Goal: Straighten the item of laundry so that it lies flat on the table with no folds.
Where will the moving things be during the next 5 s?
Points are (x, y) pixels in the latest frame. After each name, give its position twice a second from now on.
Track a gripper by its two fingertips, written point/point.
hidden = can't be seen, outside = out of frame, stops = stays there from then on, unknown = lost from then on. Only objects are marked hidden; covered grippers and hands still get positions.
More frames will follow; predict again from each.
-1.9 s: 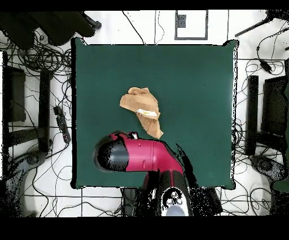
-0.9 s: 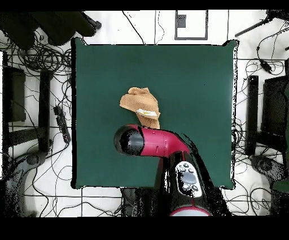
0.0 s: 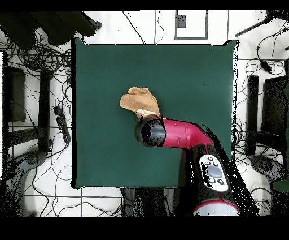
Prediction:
gripper: (151, 121)/(160, 121) (151, 112)/(160, 112) (153, 109)/(162, 109) (155, 109)/(164, 107) (154, 107)/(163, 104) (158, 108)/(167, 106) (162, 110)/(171, 107) (164, 116)/(172, 113) (165, 125)/(174, 122) (164, 129)/(172, 126) (164, 132)/(171, 129)

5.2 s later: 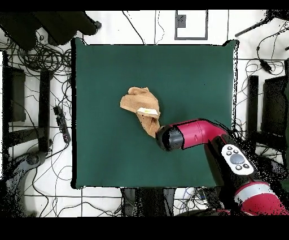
gripper: (164, 133)/(172, 129) (161, 130)/(169, 126) (162, 126)/(169, 123) (161, 127)/(169, 123) (157, 129)/(165, 125) (155, 133)/(162, 129) (153, 137)/(161, 133) stops

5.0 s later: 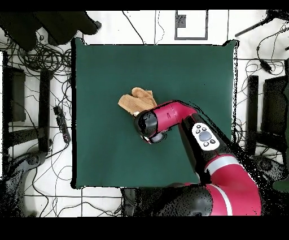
gripper: (154, 137)/(161, 133) (154, 136)/(160, 133) (158, 134)/(158, 134) (158, 134)/(158, 134) (159, 133)/(159, 133) (169, 128)/(169, 128) (181, 124)/(181, 124) (180, 127)/(180, 127) (178, 132)/(178, 132) (174, 131)/(174, 131) (174, 133)/(174, 133)

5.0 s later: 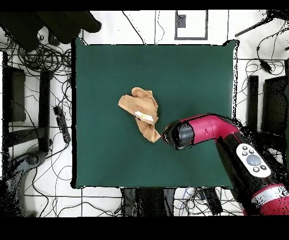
gripper: (174, 133)/(174, 133) (173, 137)/(173, 137) (169, 134)/(169, 134) (165, 136)/(173, 132) (165, 136)/(172, 132) (159, 138)/(167, 134) (156, 139)/(164, 135) stops

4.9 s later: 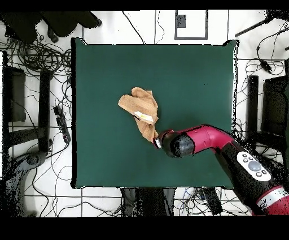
tan towel: (142, 111) (141, 111) (139, 106) (136, 100) (135, 100) (136, 100) (136, 100) (137, 98) (145, 97) (163, 101) (180, 112)
gripper: (156, 137)/(163, 134) (156, 138)/(162, 133) (147, 130)/(153, 125) (136, 125)/(142, 119) (137, 122)/(137, 122) (137, 122)/(137, 122) (139, 123)/(139, 123) (144, 120)/(144, 120) (158, 116)/(158, 116) (176, 119)/(176, 119) (200, 124)/(200, 124)

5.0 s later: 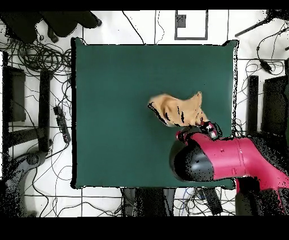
tan towel: (180, 112) (183, 120) (181, 120) (180, 120) (181, 117) (182, 115) (182, 113) (183, 110) (184, 109) (185, 106) (186, 103)
gripper: (201, 124)/(201, 124) (201, 124)/(201, 124) (196, 123)/(196, 123) (195, 123)/(195, 123) (193, 117)/(193, 117) (189, 107)/(189, 107) (190, 99)/(190, 99) (193, 90)/(193, 90) (199, 82)/(199, 82) (203, 75)/(203, 75) (207, 70)/(207, 70)

